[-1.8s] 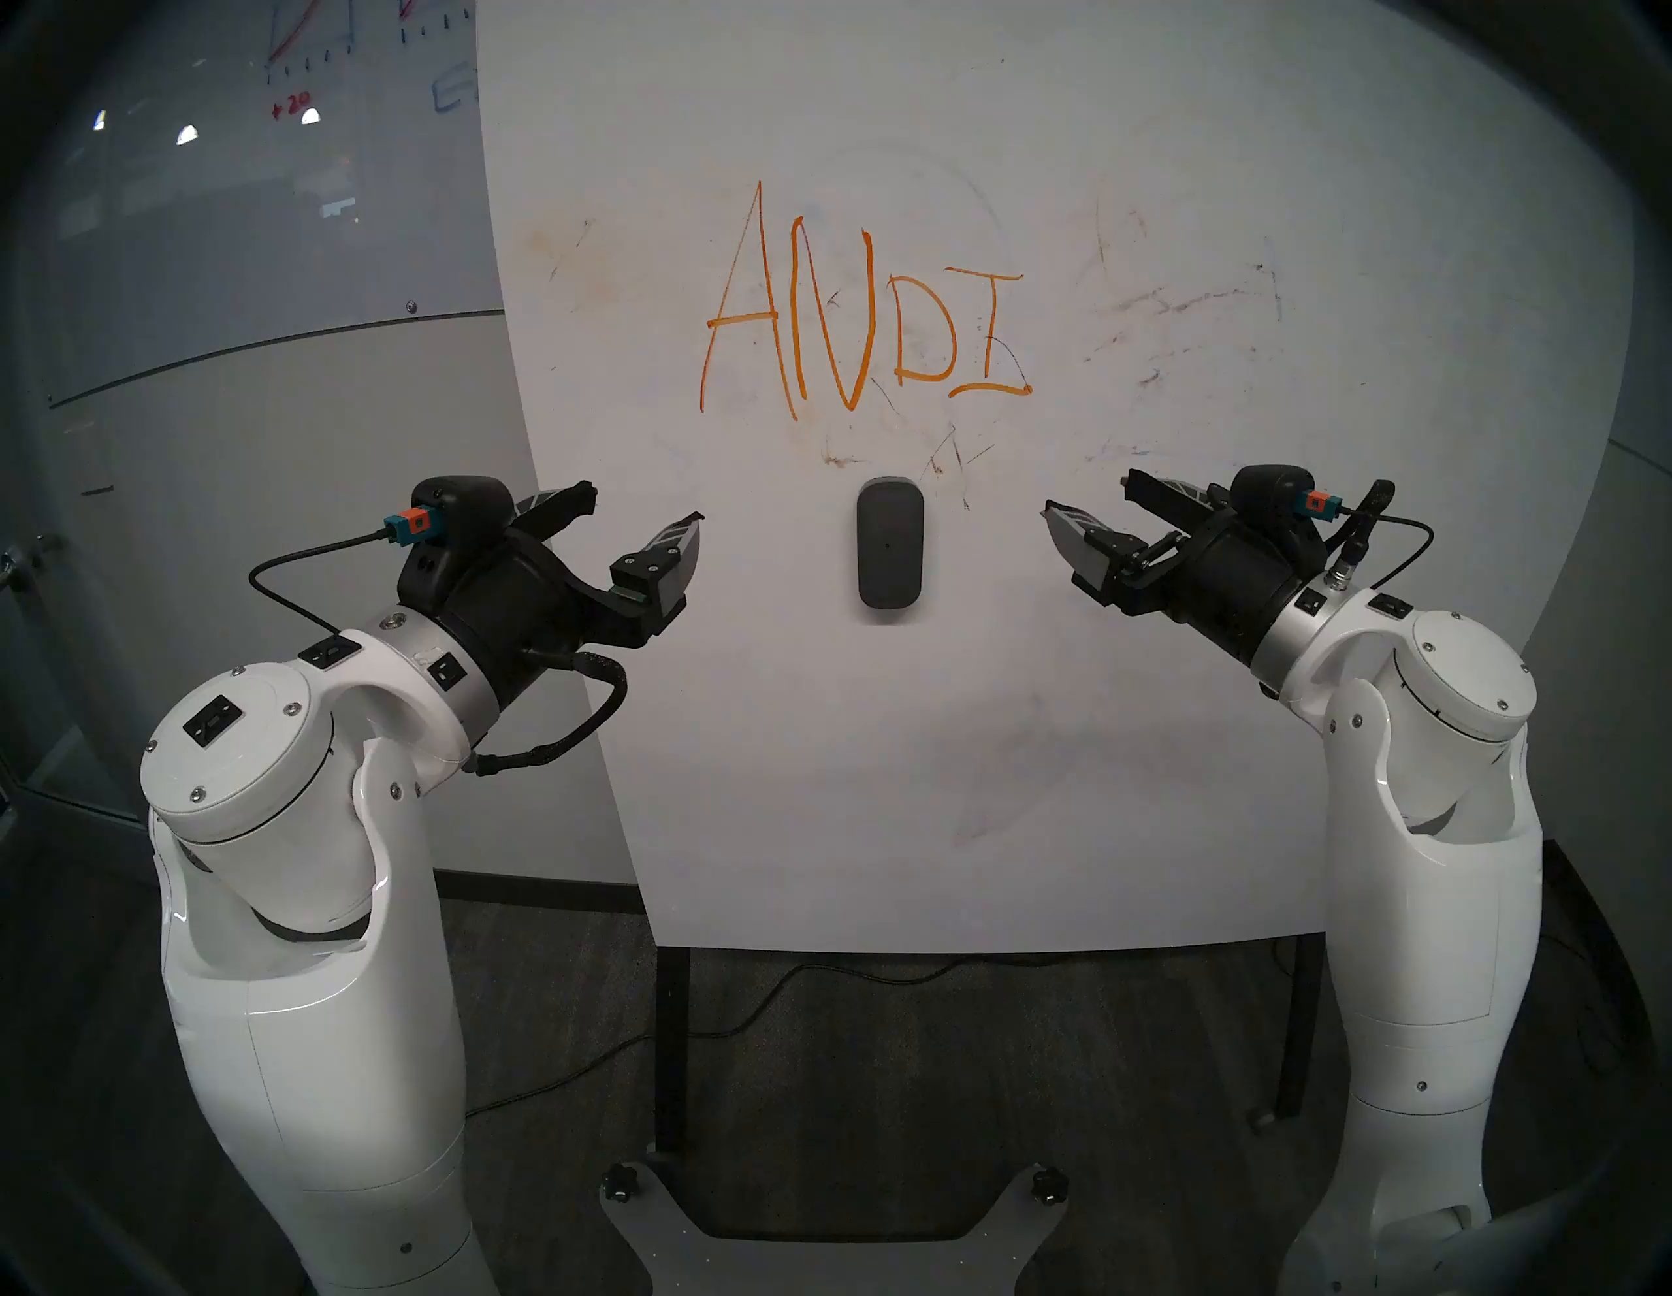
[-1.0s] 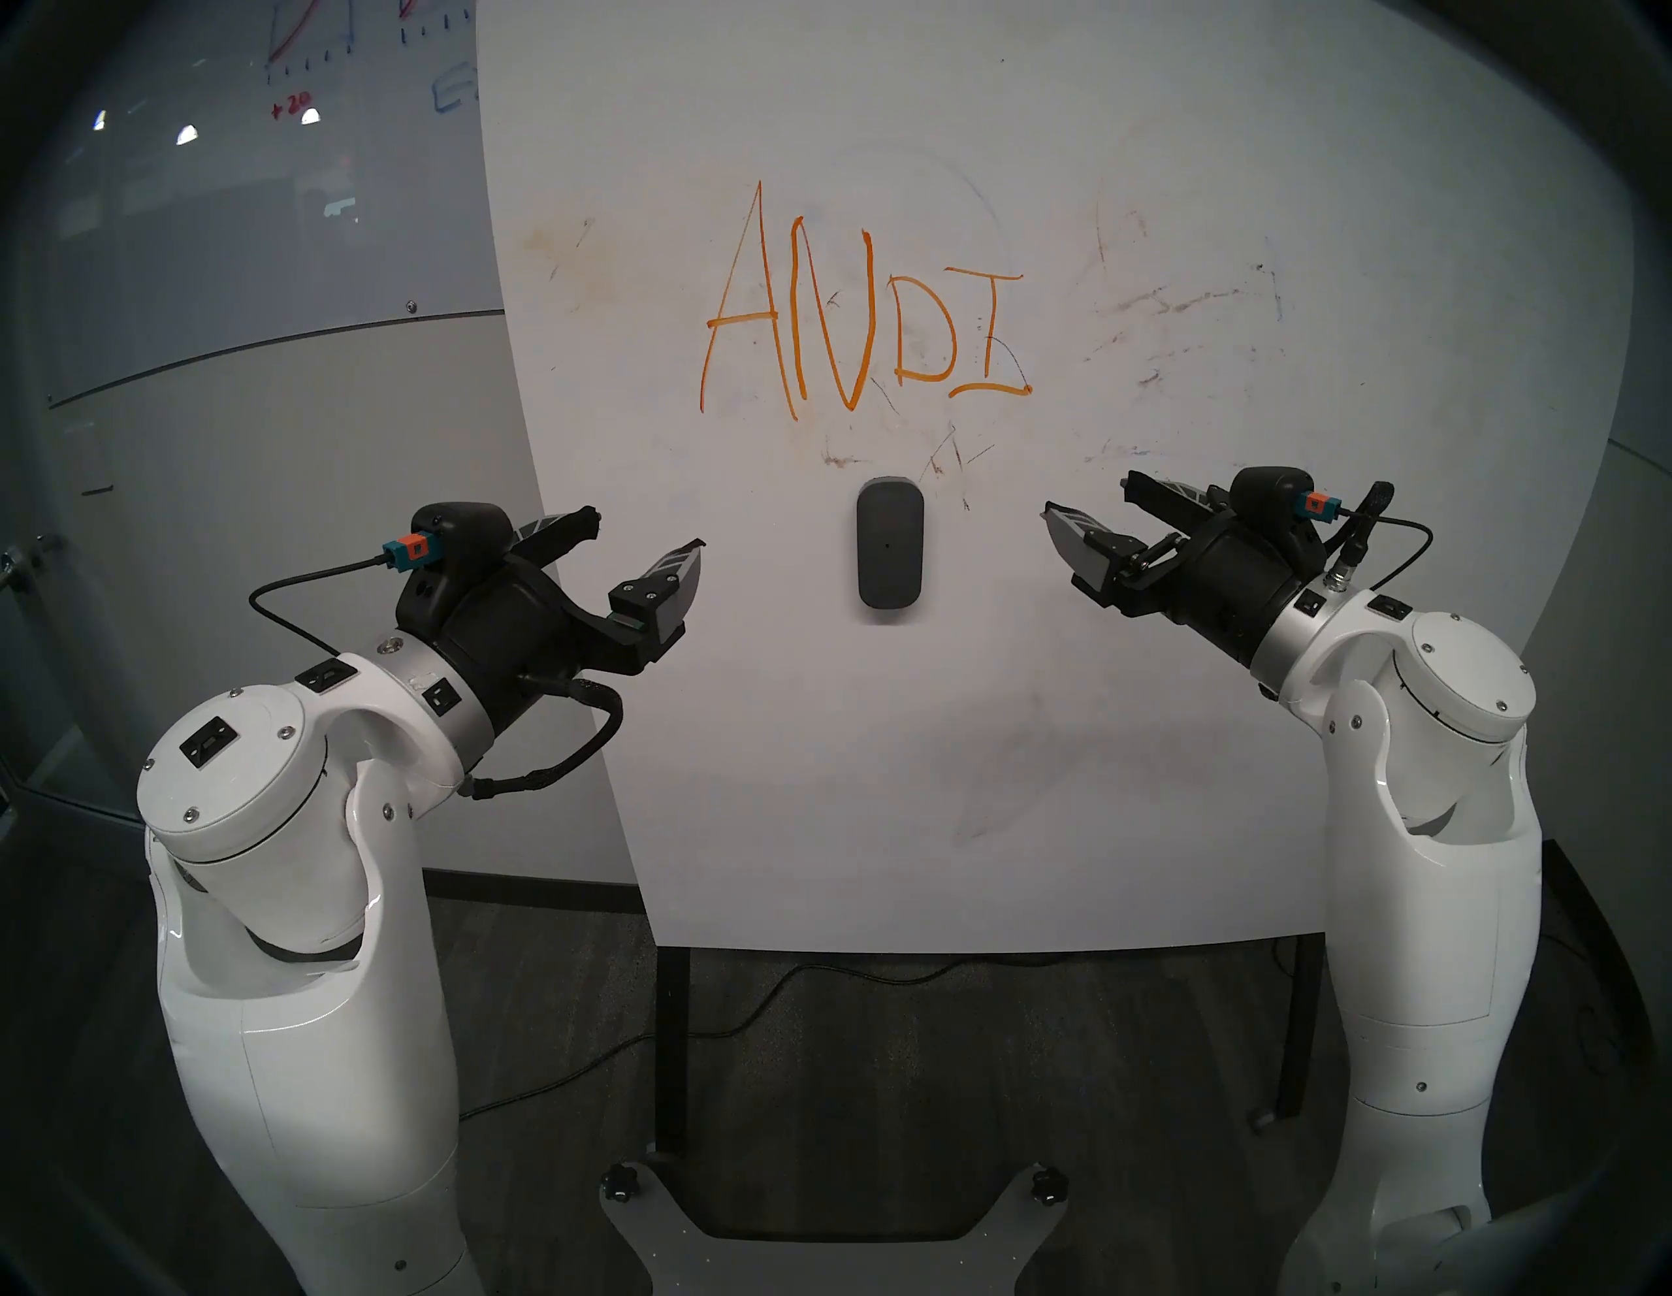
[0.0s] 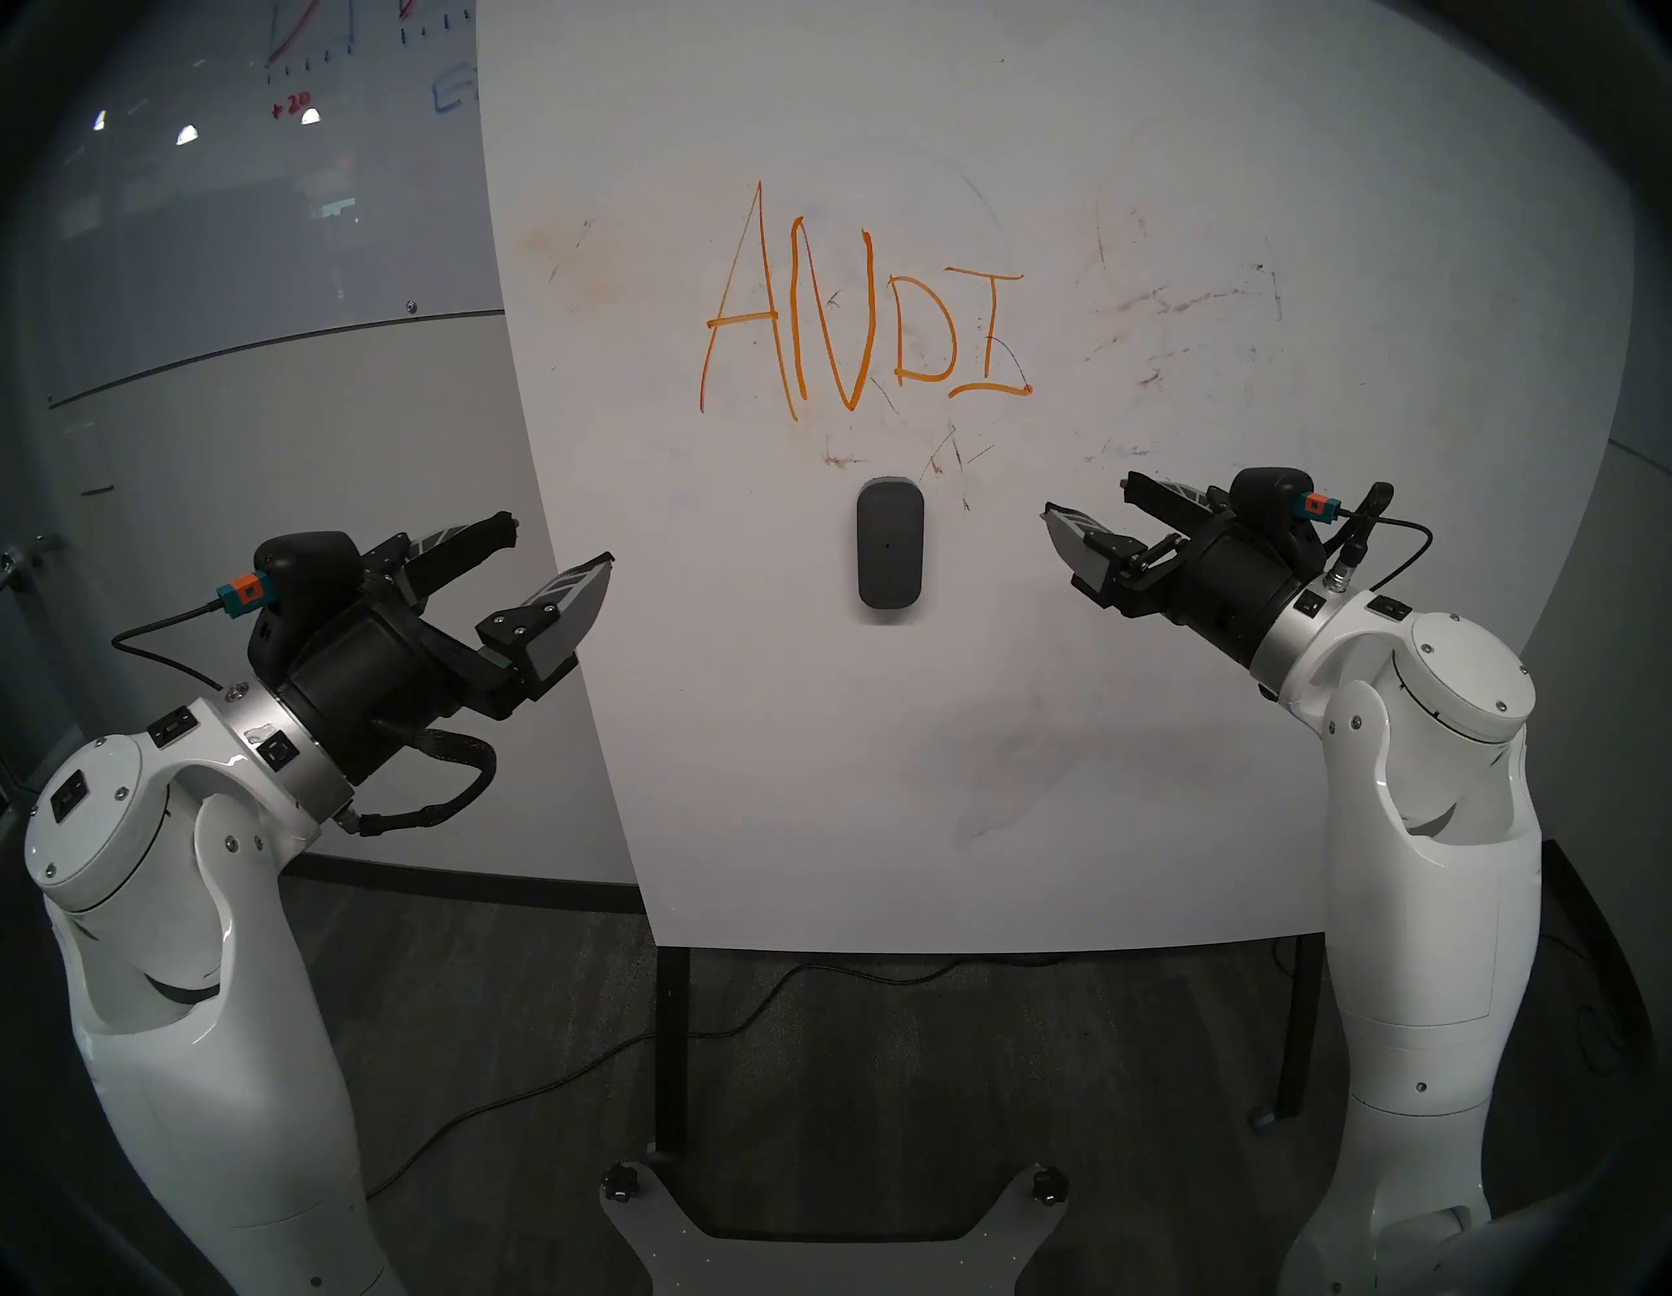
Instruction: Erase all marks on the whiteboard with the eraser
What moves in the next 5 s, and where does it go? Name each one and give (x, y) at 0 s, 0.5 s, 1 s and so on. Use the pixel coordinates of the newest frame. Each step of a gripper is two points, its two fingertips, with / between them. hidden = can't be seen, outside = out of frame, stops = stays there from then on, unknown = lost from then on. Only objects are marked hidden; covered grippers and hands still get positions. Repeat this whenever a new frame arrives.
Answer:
left gripper: (611, 557)/(512, 523) (581, 570)/(486, 536) (550, 583)/(460, 549) stops
right gripper: (1045, 507)/(1126, 478) (1045, 507)/(1126, 478) (1045, 507)/(1126, 478) (1029, 515)/(1109, 485) (1001, 530)/(1081, 496) (969, 546)/(1048, 508) (917, 570)/(999, 528) (867, 586)/(950, 545) (832, 592)/(920, 557) (836, 572)/(923, 542) (857, 567)/(943, 546)

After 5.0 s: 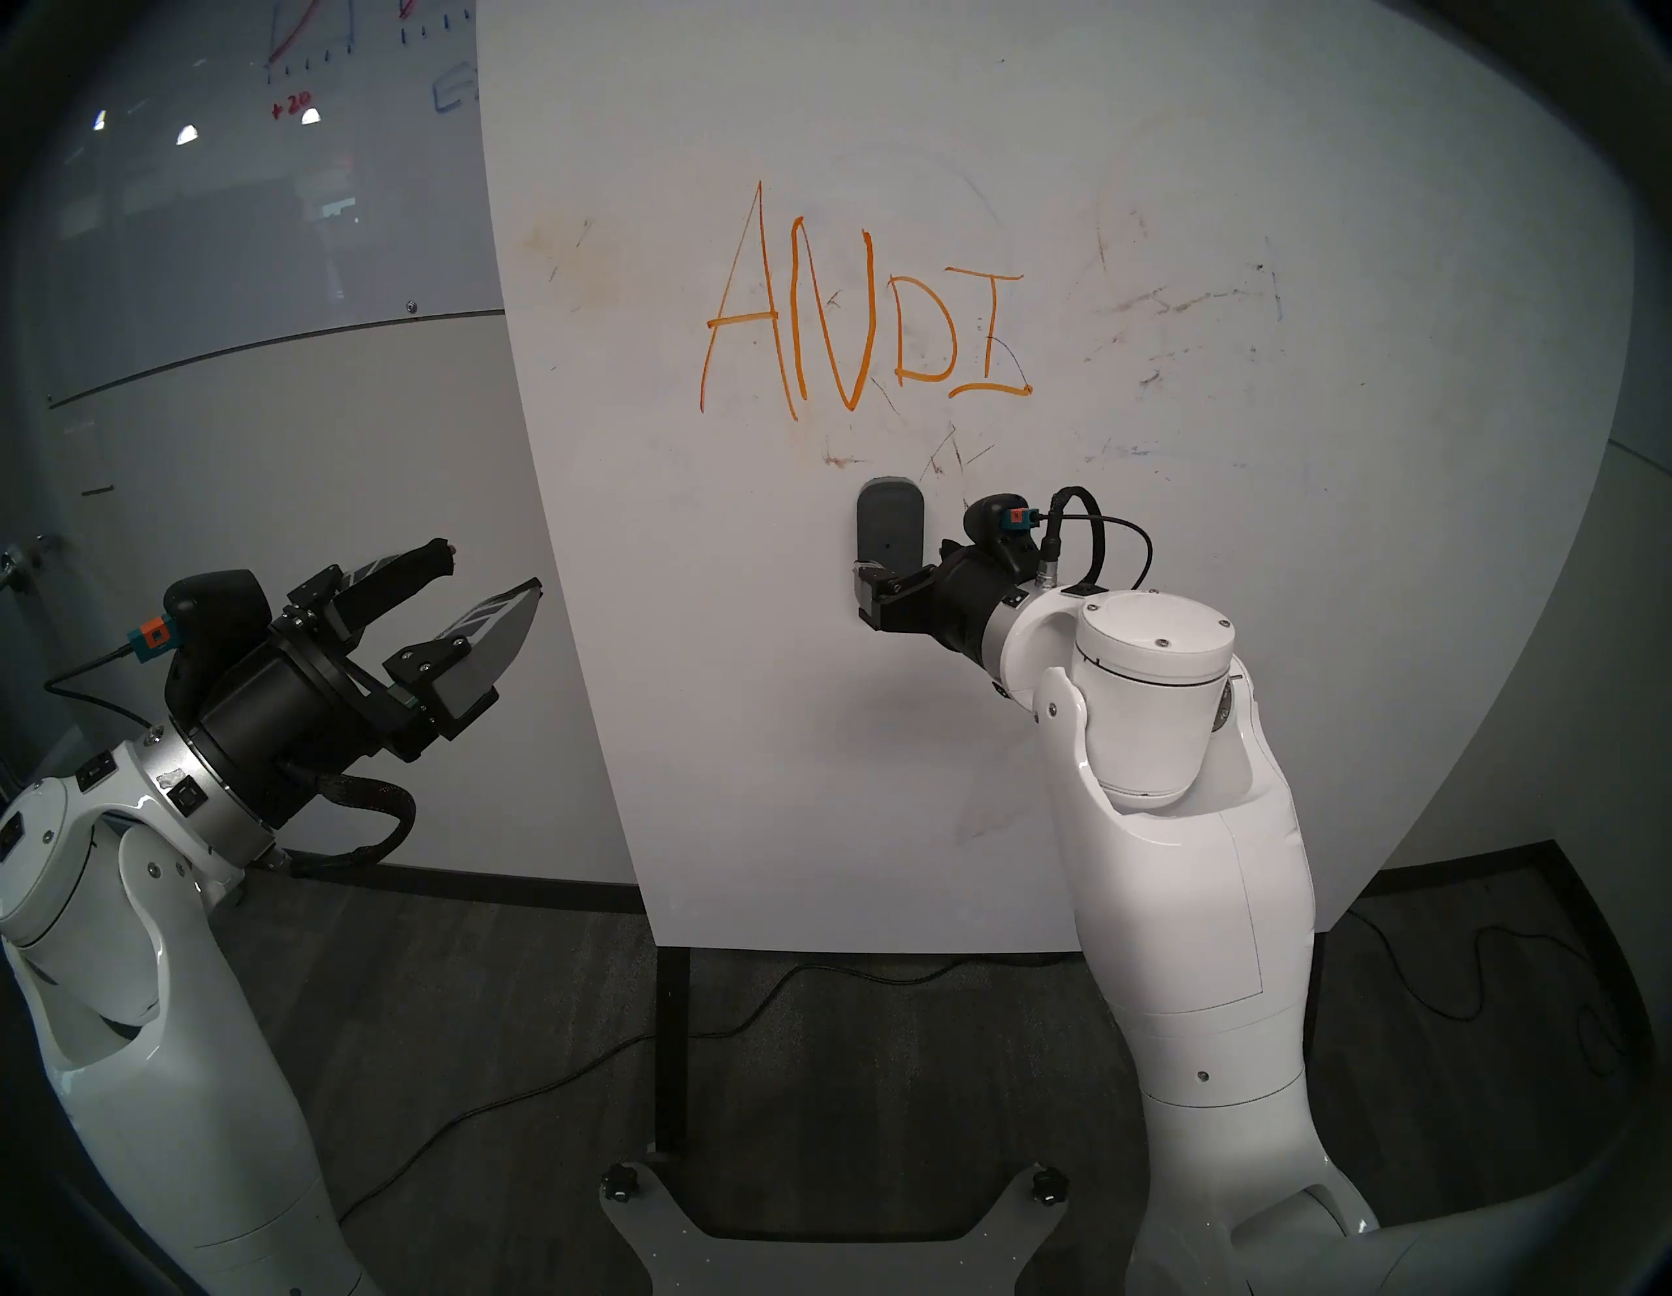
right gripper: (857, 567)/(943, 546) (849, 557)/(935, 546) (848, 551)/(937, 541) (846, 546)/(938, 536) (841, 544)/(935, 533) (839, 544)/(933, 533) (836, 541)/(933, 536) (832, 549)/(939, 544) stops

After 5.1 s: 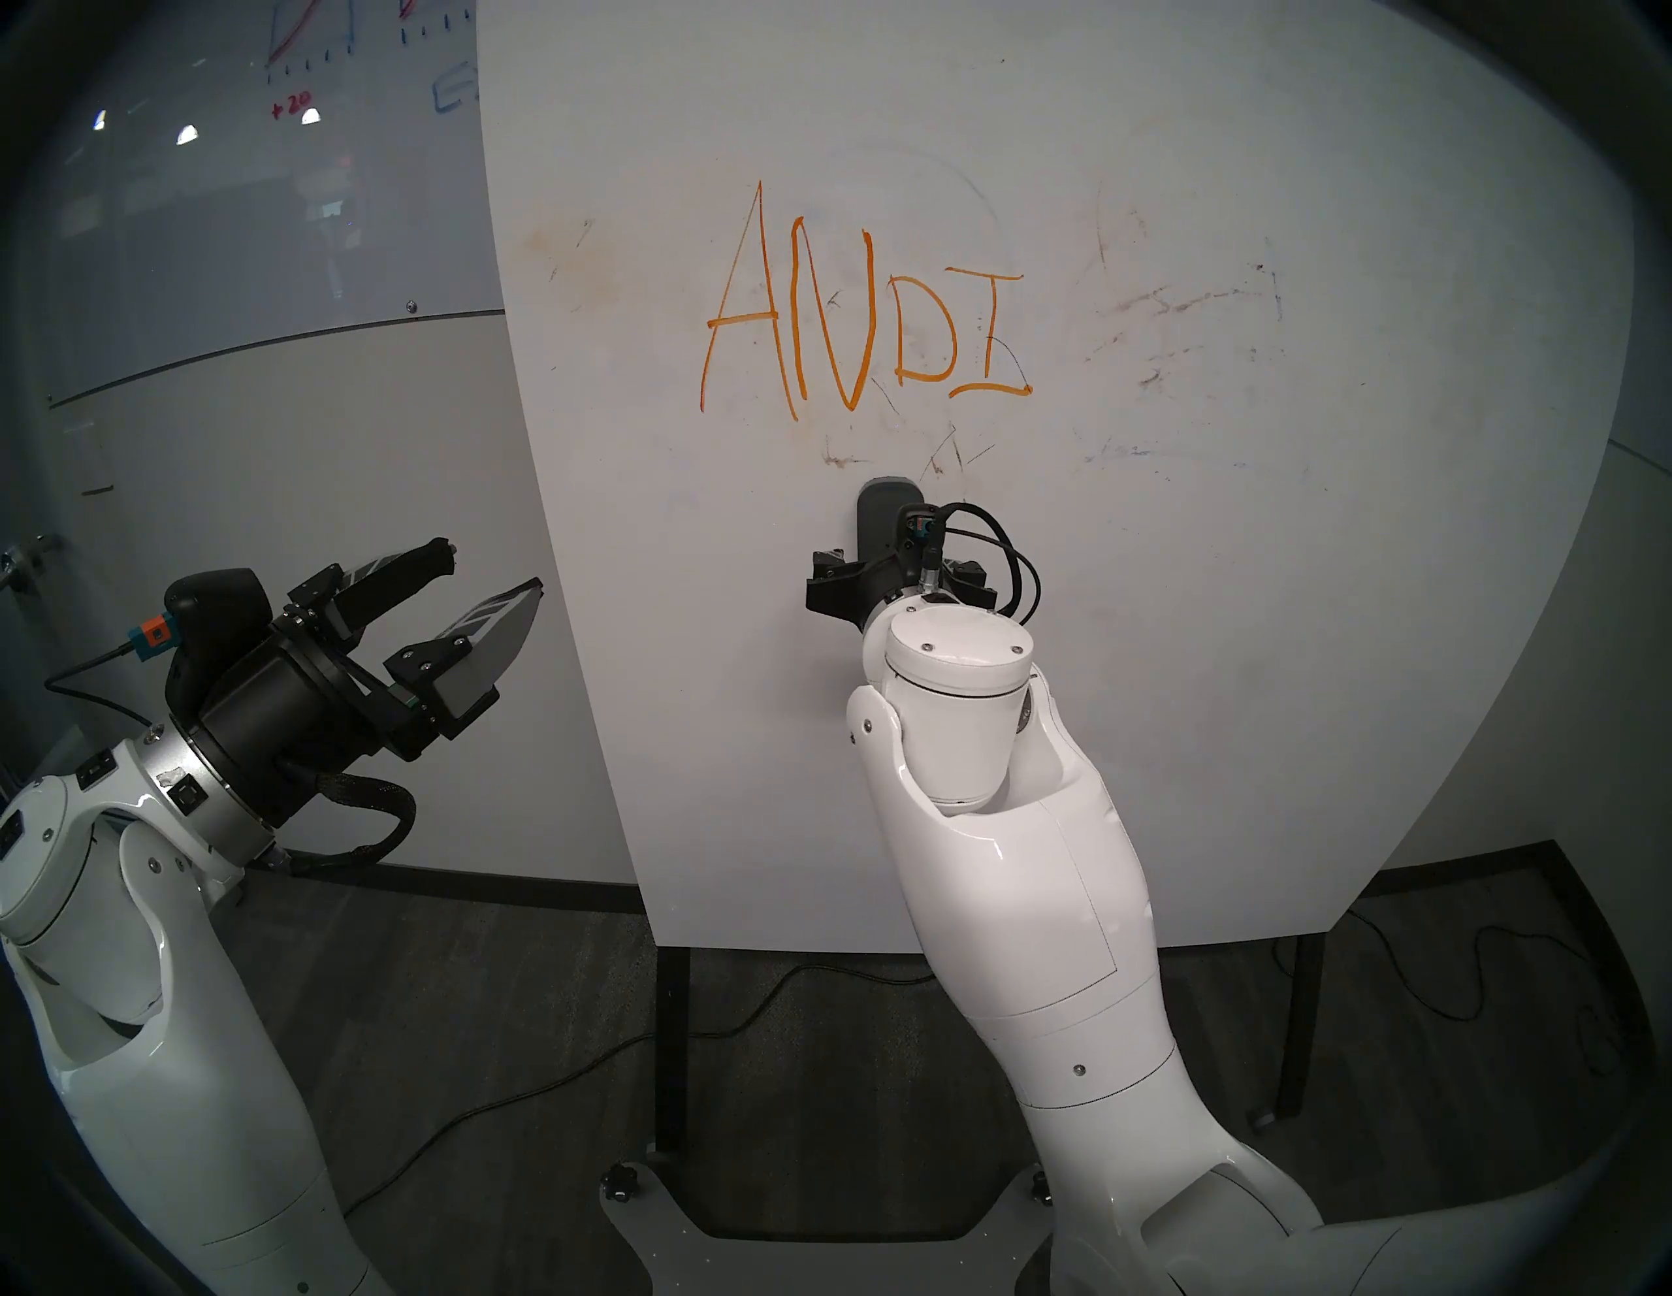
dark gray eraser: (891, 544) (888, 544) (888, 544) (885, 544) (882, 544) (878, 544) (878, 542) (878, 540) (880, 533) (886, 509) (891, 486)
right gripper: (828, 557)/(954, 562) (849, 557)/(925, 557) (846, 555)/(929, 556) (834, 548)/(943, 553) (839, 546)/(930, 551) (843, 544)/(917, 549) (844, 540)/(914, 545) (844, 536)/(914, 541) (846, 528)/(917, 533) (852, 502)/(922, 509) (857, 478)/(927, 486)

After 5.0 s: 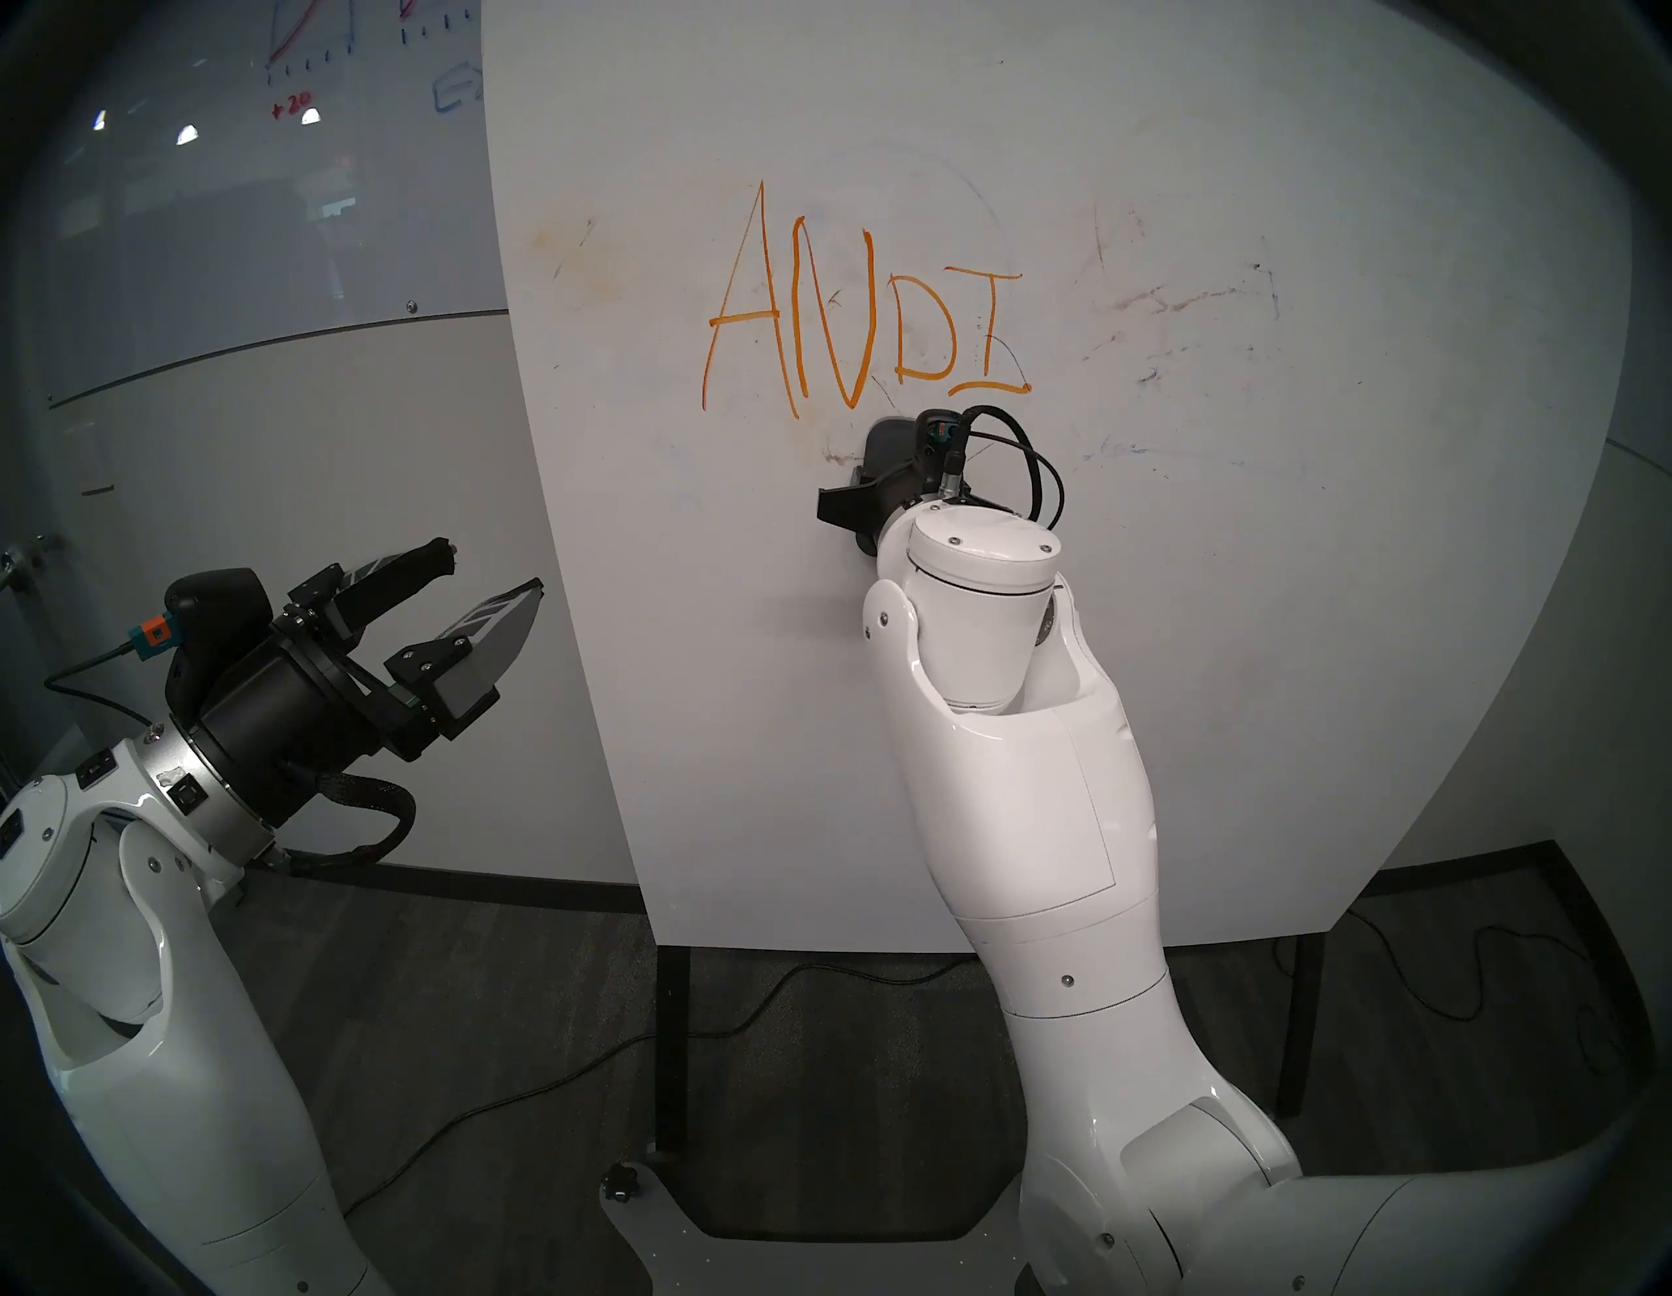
dark gray eraser: (891, 486) (896, 465) (903, 442) (914, 403) (934, 346) (953, 286) (958, 255) stops
right gripper: (857, 478)/(927, 486) (862, 455)/(933, 463) (867, 432)/(940, 439) (878, 392)/(953, 400) (897, 338)/(975, 346) (914, 276)/(994, 286) (919, 245)/(1000, 255) stops

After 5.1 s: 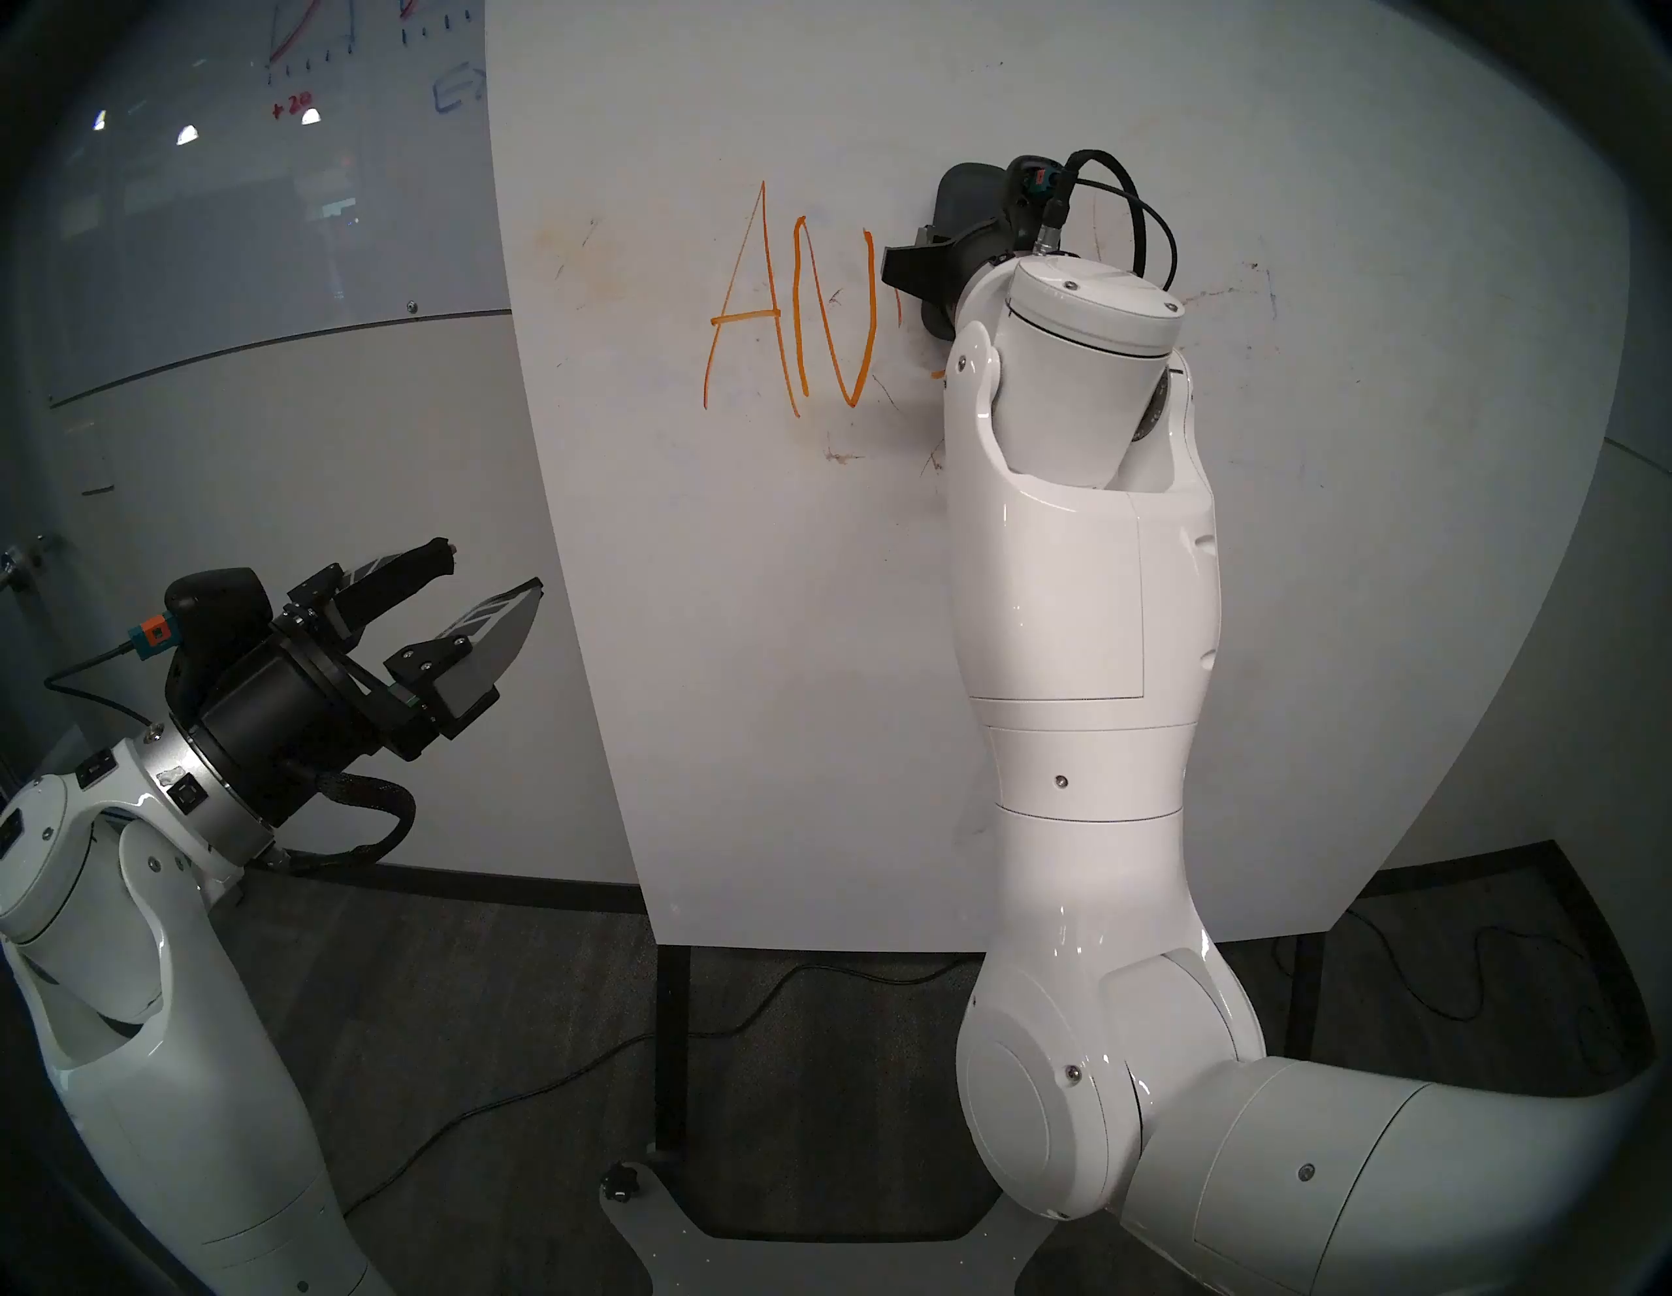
dark gray eraser: (964, 253) (967, 259) (976, 294) (986, 330) (995, 366) (995, 401) (995, 436) (1004, 442) (1012, 448) (1005, 435) (995, 416)
right gripper: (922, 243)/(1006, 253) (925, 251)/(1008, 261) (934, 287)/(1018, 298) (944, 322)/(1028, 334) (954, 358)/(1037, 371) (956, 395)/(1036, 406) (959, 431)/(1035, 442) (965, 437)/(1042, 445) (971, 443)/(1049, 449) (964, 431)/(1043, 435) (953, 414)/(1034, 416)

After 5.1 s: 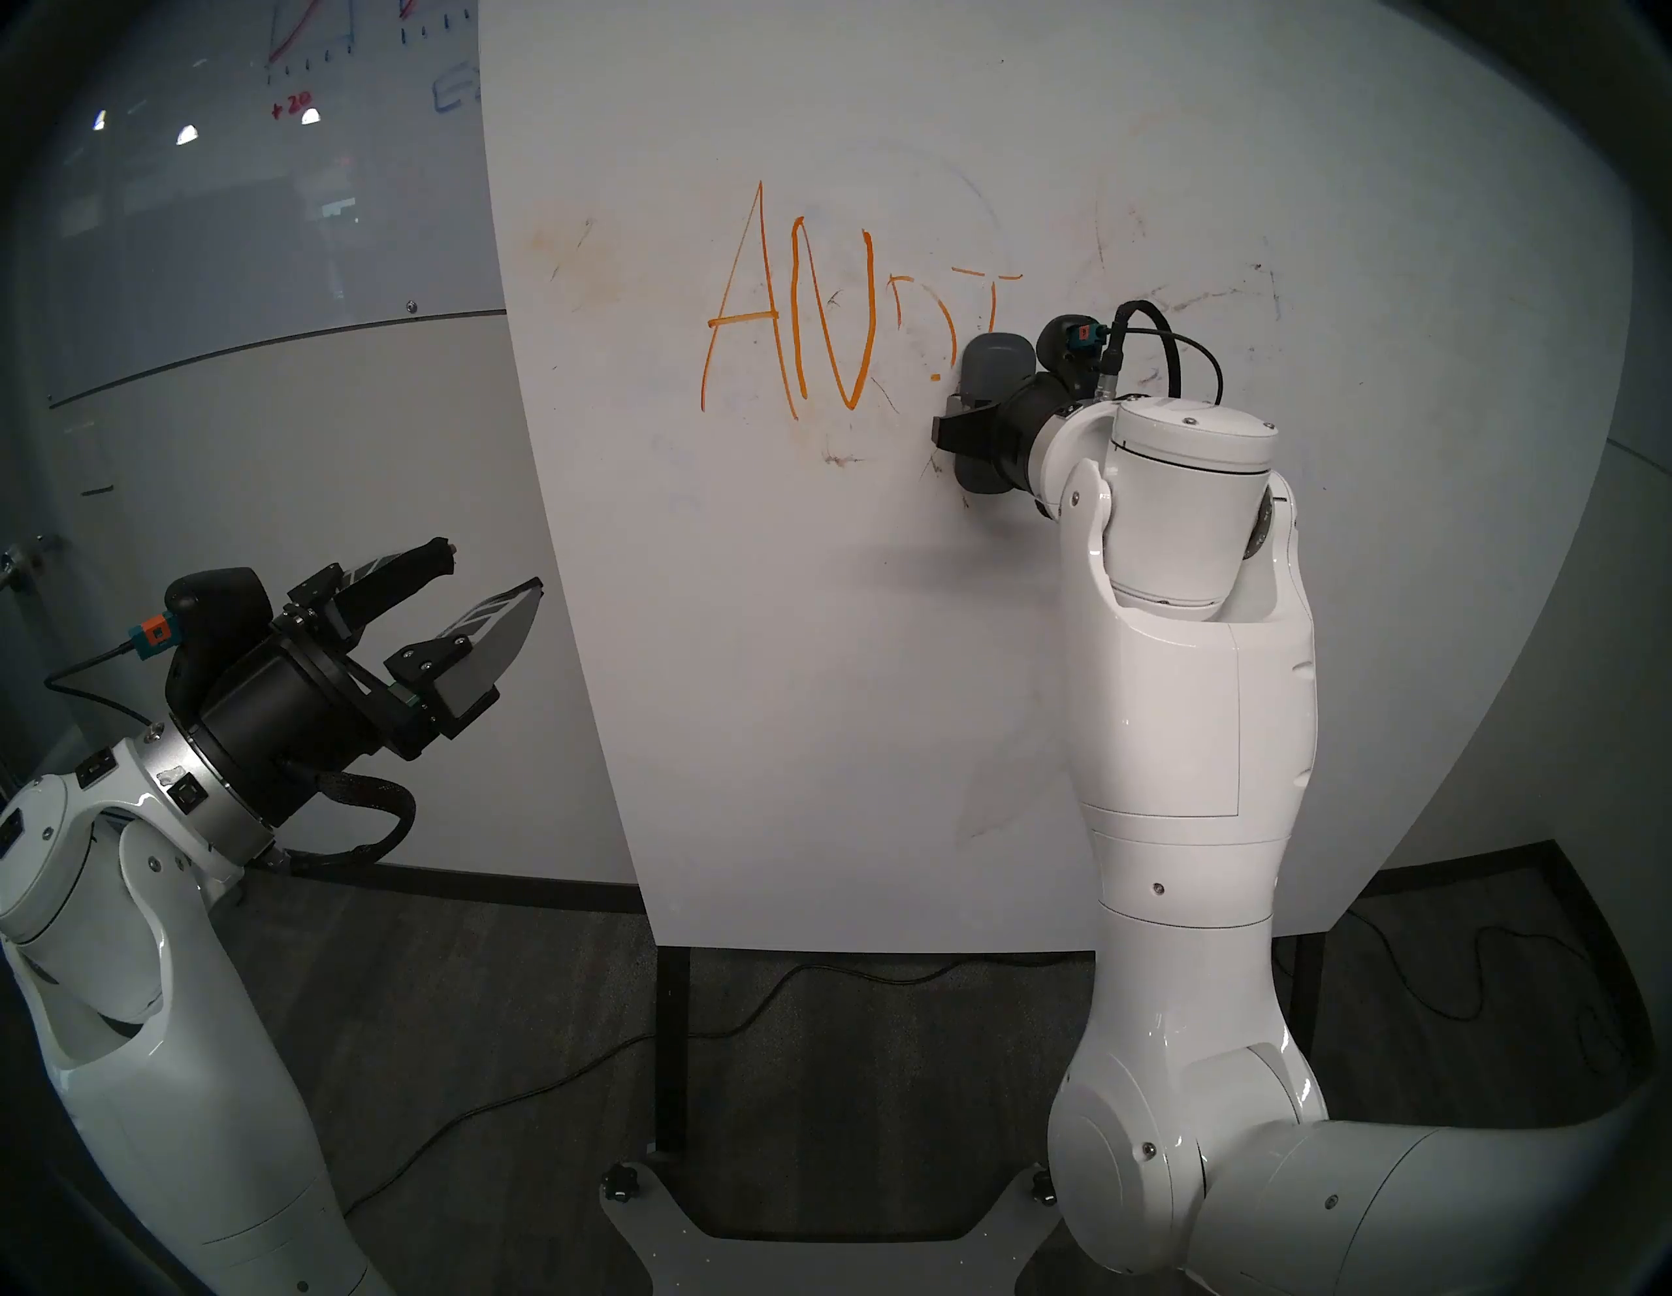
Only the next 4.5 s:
dark gray eraser: (993, 413) (995, 383) (998, 353) (1004, 327) (1003, 314) (985, 329) (963, 370) (968, 412) (982, 455) (1002, 485)
right gripper: (951, 410)/(1032, 413) (952, 379)/(1036, 383) (954, 347)/(1040, 353) (960, 318)/(1046, 323) (959, 304)/(1045, 309) (941, 322)/(1027, 328) (920, 364)/(1003, 370) (926, 407)/(1007, 412) (940, 449)/(1021, 455) (960, 480)/(1039, 485)

